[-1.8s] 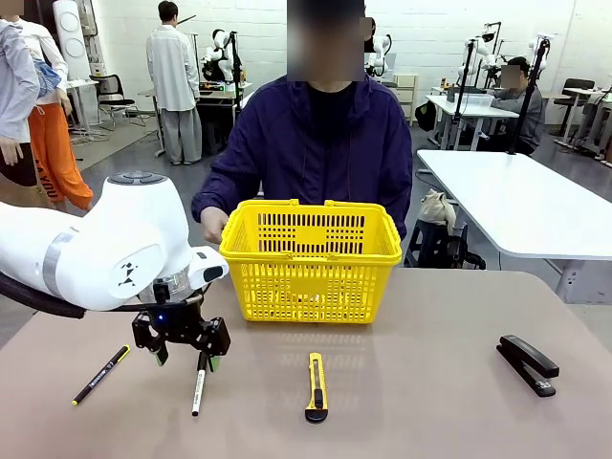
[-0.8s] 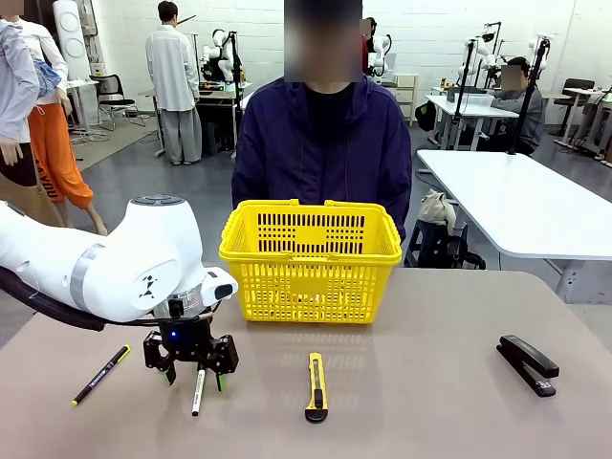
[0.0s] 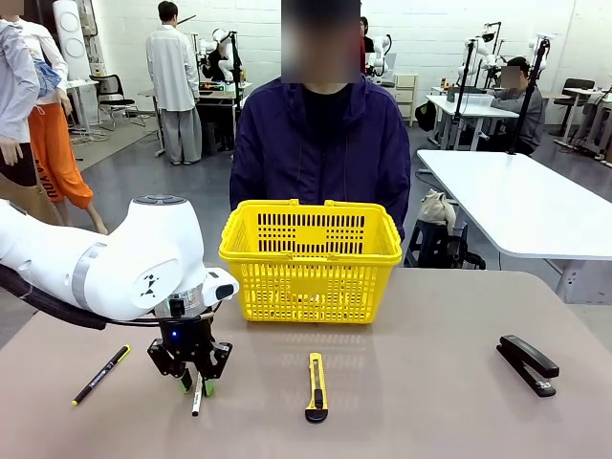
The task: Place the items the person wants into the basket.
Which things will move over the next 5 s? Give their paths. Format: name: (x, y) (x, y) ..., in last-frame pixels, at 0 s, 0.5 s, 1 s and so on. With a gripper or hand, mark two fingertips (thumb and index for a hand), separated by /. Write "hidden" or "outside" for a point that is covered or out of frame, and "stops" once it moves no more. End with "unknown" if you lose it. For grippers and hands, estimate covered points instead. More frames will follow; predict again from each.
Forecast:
white marker with black cap: (199, 383) (199, 384) (174, 335) (149, 286) (124, 236) (125, 236) (180, 220) (248, 210) (266, 218) (283, 226) (288, 228)
robot's left gripper: (200, 391)/(195, 391) (201, 390)/(195, 389) (178, 361)/(172, 361) (123, 261)/(116, 260) (122, 244)/(115, 243) (123, 244)/(116, 243) (178, 225)/(173, 223) (239, 217)/(237, 213) (274, 231)/(272, 228) (280, 233)/(278, 230) (280, 234)/(278, 231)

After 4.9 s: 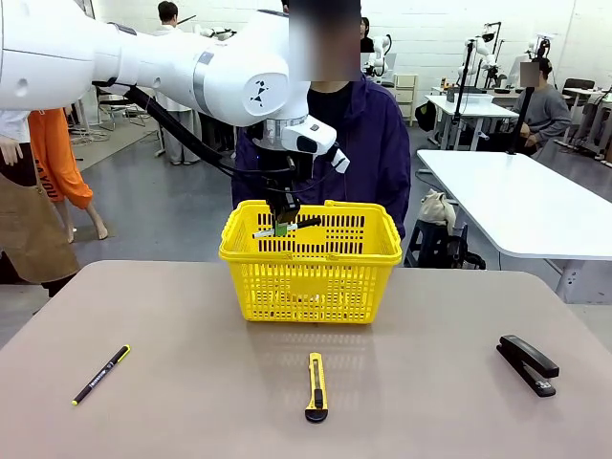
white marker with black cap: (287, 228) (290, 231) (291, 242) (291, 263) (292, 272) (293, 307) stops
robot's left gripper: (280, 234)/(278, 231) (281, 236)/(279, 233) (284, 246)/(282, 243) (284, 266)/(283, 264) (291, 267)/(280, 253) (291, 267)/(280, 252) (292, 257)/(279, 239) (263, 214)/(248, 194) (198, 232)/(181, 206) (187, 242)/(171, 217) (188, 241)/(171, 216)

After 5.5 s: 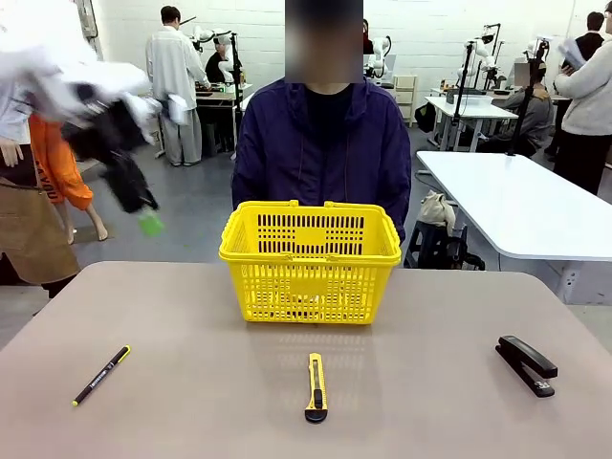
person's hand: outside outside outside outside (284, 159)/(275, 168) (304, 225)/(301, 247) (312, 260)/(311, 289) (310, 259)/(311, 289) (310, 259)/(312, 290) (313, 262)/(314, 295) (317, 266)/(316, 299)
robot's left gripper: (159, 233)/(156, 213) outside outside outside outside outside outside outside outside outside (113, 222)/(98, 205)

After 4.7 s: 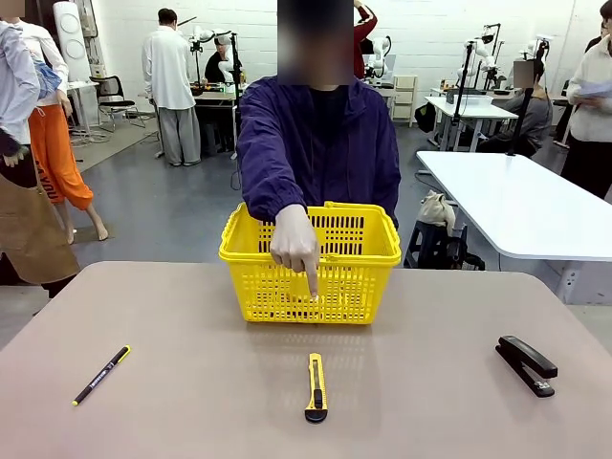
robot's left gripper: outside/(22, 157) (160, 257)/(127, 236) (199, 288)/(157, 266) (199, 283)/(158, 262) (233, 294)/(183, 275) (329, 357)/(267, 347) (335, 385)/(279, 375) (346, 386)/(293, 379) (345, 392)/(295, 381) (342, 397)/(293, 386) (342, 397)/(293, 386)

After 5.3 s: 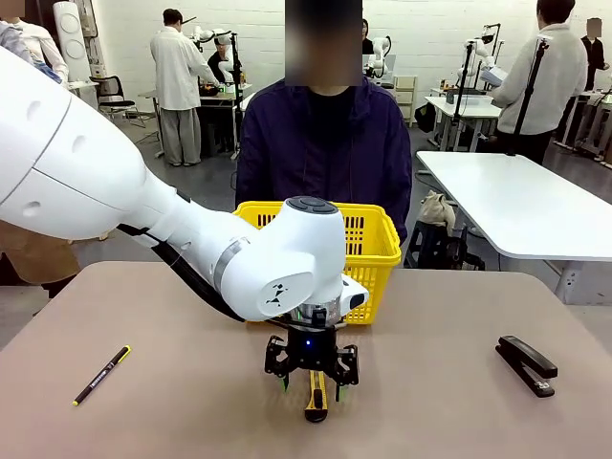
yellow utility knife: (317, 388) (317, 388) (317, 388) (319, 388) (319, 381) (315, 361) (309, 317) (315, 324) (293, 268) (270, 222) (271, 214)
robot's left gripper: (337, 396)/(287, 388) (340, 398)/(291, 394) (326, 393)/(313, 392) (325, 389)/(319, 389) (328, 391)/(314, 390) (327, 367)/(311, 363) (323, 320)/(306, 316) (328, 325)/(310, 322) (298, 245)/(284, 241) (268, 217)/(258, 210) (278, 219)/(269, 212)

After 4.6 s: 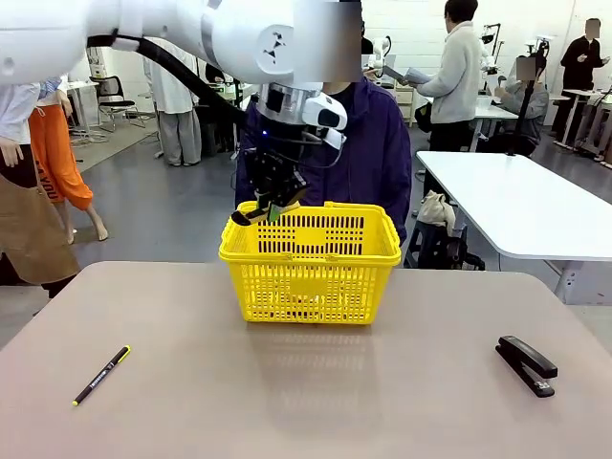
yellow utility knife: (266, 213) (273, 214) (274, 215) (284, 223) (290, 240) (295, 261) (298, 271) (298, 289) (296, 299) stops
robot's left gripper: (272, 218)/(262, 211) (278, 219)/(269, 212) (278, 220)/(270, 213) (287, 227)/(281, 221) (293, 245)/(288, 239) (295, 265)/(290, 259) (304, 276)/(291, 263) (304, 274)/(292, 261) (307, 271)/(289, 254) (308, 248)/(286, 229) (301, 212)/(272, 191)

